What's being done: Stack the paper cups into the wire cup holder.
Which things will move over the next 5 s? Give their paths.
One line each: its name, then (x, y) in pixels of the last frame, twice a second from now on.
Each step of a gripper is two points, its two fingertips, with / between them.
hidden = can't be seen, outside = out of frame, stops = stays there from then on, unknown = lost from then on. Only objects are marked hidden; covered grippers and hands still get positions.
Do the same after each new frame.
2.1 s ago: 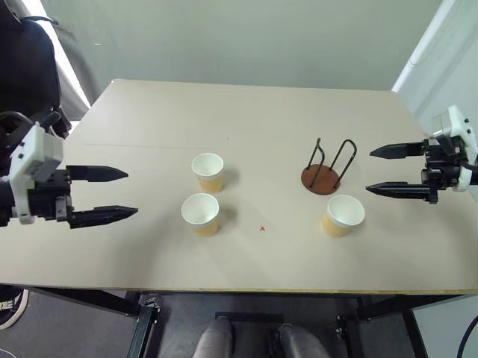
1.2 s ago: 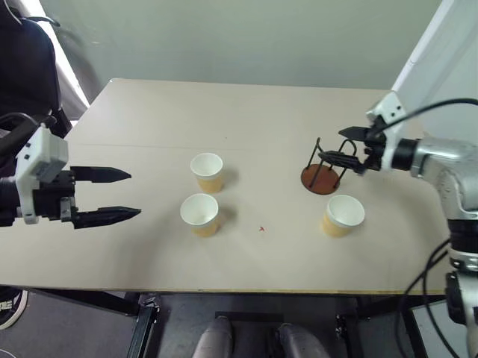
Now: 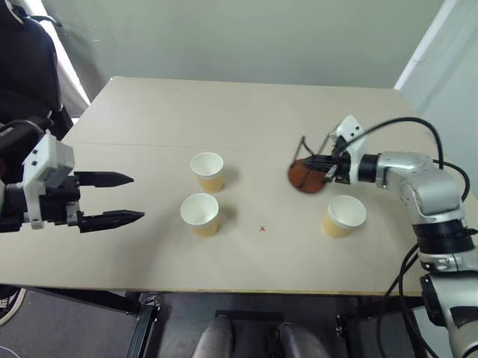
wire cup holder with wooden base: (312, 166) (262, 217) (263, 222) stops
yellow and white paper cup: (343, 216) (343, 216) (343, 216) (343, 216) (342, 215) (340, 215) (339, 215) (315, 181) (283, 138) (266, 185) (266, 210)
left gripper: (134, 180)/(145, 214) (138, 176)/(149, 210) (136, 181)/(147, 215) (133, 183)/(146, 218) (141, 178)/(150, 217) (148, 182)/(153, 224) (155, 186)/(156, 230) (153, 187)/(155, 230) (149, 188)/(152, 231) (150, 190)/(154, 232) (151, 192)/(155, 234)
right gripper: (306, 159)/(302, 163) (268, 219)/(268, 226) (267, 222)/(272, 235) (264, 217)/(274, 238) (281, 213)/(296, 243) (306, 212)/(318, 244) (330, 210)/(341, 245) (316, 183)/(316, 205) (297, 145)/(288, 160) (276, 181)/(274, 199) (270, 202)/(278, 218)

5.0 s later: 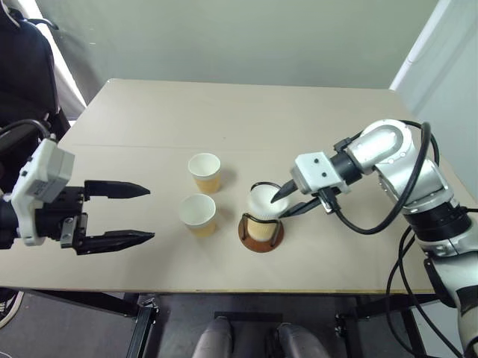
wire cup holder with wooden base: (262, 222) (264, 221) (261, 221) (266, 223) (268, 223) (269, 222) stops
yellow and white paper cup: (266, 210) (264, 215) (259, 215) (265, 217) (267, 217) (269, 216) (269, 217) (274, 218) stops
yellow and white paper cup: (199, 216) (201, 214) (197, 216) (202, 217) (213, 189) (235, 162) (277, 169) (273, 191) (275, 196) (274, 204) (275, 211)
yellow and white paper cup: (205, 173) (208, 172) (203, 175) (208, 174) (211, 174) (212, 174) stops
left gripper: (151, 192)/(155, 234) (159, 197)/(161, 240) (190, 209)/(184, 251) (205, 210)/(198, 242) (212, 192)/(213, 209) (229, 170)/(236, 179) (271, 175)/(274, 186) (265, 198)/(267, 207) (267, 204)/(267, 213) (253, 157)/(248, 186) (237, 118)/(230, 162)
right gripper: (270, 202)/(278, 218) (299, 174)/(312, 213) (368, 175)/(376, 214) (369, 172)/(372, 212) (369, 172)/(371, 211) (368, 170)/(370, 210) (366, 167)/(366, 207) (367, 169)/(363, 209) (370, 171)/(364, 210) stops

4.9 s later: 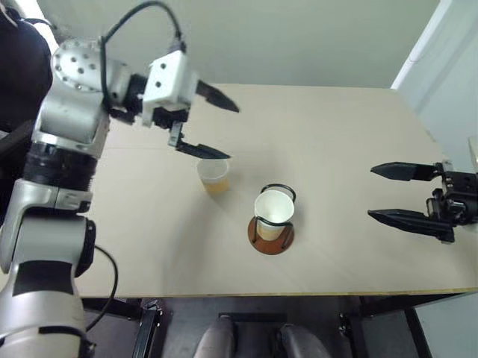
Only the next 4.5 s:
yellow and white paper cup: (214, 175) (217, 173) (218, 172) (219, 170) (300, 136) (279, 185) (276, 196) (271, 204) (277, 206) (270, 205)
left gripper: (240, 111)/(232, 157) (228, 147)/(222, 182) (223, 166)/(221, 191) (220, 172)/(225, 181) (289, 137)/(299, 157) (276, 191)/(278, 203) (266, 179)/(266, 198) (246, 129)/(242, 167) (149, 177)/(152, 209) (126, 191)/(131, 222)
right gripper: (370, 170)/(367, 213) (367, 171)/(365, 212) (366, 171)/(364, 212) (367, 171)/(363, 212) (372, 166)/(367, 207) (378, 168)/(371, 209) (378, 168)/(370, 209) (369, 170)/(364, 211) (377, 175)/(377, 213) (382, 175)/(384, 213)

